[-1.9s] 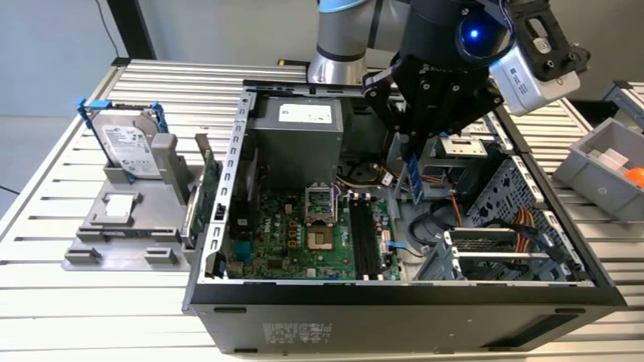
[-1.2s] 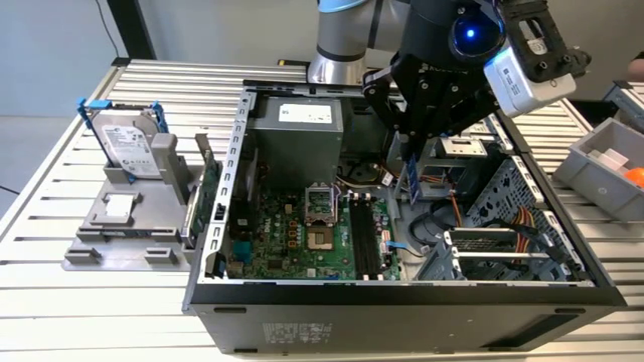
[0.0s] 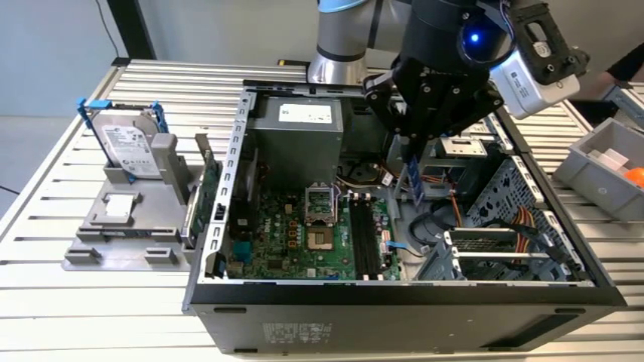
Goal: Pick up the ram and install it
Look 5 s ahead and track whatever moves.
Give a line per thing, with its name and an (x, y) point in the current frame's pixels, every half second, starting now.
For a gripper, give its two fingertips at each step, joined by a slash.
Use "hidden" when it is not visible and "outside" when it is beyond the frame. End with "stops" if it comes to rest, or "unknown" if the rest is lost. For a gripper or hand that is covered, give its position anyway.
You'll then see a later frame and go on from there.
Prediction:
blue RAM stick: (414, 176) (414, 177) (416, 178) (419, 179) (422, 181) (425, 183) (426, 183) (425, 184) (424, 186) (423, 188) (422, 190)
gripper: (409, 157)/(409, 157) (410, 157)/(410, 157) (411, 158)/(411, 158) (414, 159)/(414, 159) (419, 160)/(419, 160) (420, 161)/(420, 161) (420, 163)/(420, 163) (420, 163)/(420, 163) (419, 165)/(419, 165) (418, 167)/(418, 167) (417, 170)/(417, 170)

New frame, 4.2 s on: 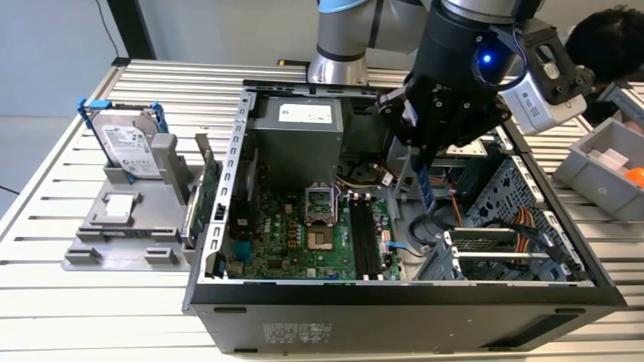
blue RAM stick: (424, 186) (422, 189) (421, 191) (420, 194) (419, 197) (418, 199) (417, 201) (416, 204) (415, 206) stops
gripper: (419, 166)/(419, 166) (418, 168)/(418, 168) (416, 171)/(416, 171) (415, 175)/(415, 175) (414, 177)/(414, 177) (413, 180)/(413, 180) (412, 182)/(412, 182) (410, 185)/(410, 185) (409, 188)/(409, 188) stops

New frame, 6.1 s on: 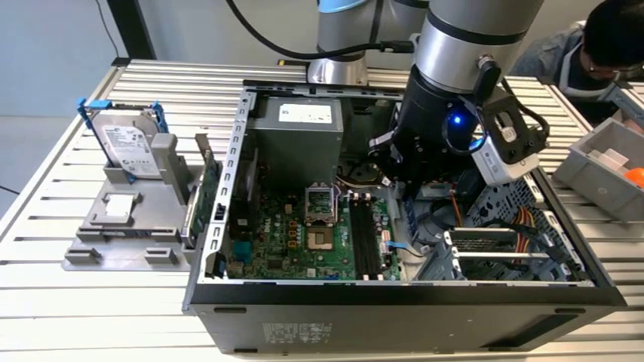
blue RAM stick: (411, 213) (411, 215) (410, 217) (410, 219) (409, 221) (409, 223) (409, 224) (409, 225) (409, 226) (404, 228) (399, 228)
gripper: (406, 196)/(406, 196) (405, 198)/(405, 198) (407, 200)/(407, 200) (406, 204)/(406, 204) (405, 206)/(405, 206) (405, 207)/(405, 207) (405, 207)/(405, 207) (406, 208)/(406, 208) (406, 210)/(406, 210) (404, 213)/(404, 213) (397, 214)/(397, 214)

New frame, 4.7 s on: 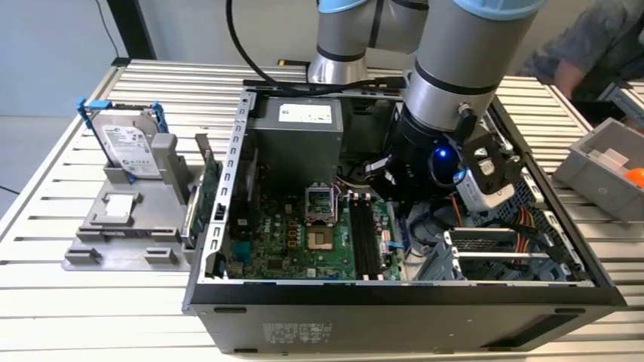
blue RAM stick: (402, 228) (397, 228) (392, 229) (390, 230) (389, 232) (388, 235) (386, 238) stops
gripper: (401, 213)/(401, 213) (395, 214)/(395, 214) (390, 217)/(390, 217) (388, 219)/(388, 219) (387, 220)/(387, 220) (386, 223)/(386, 223) stops

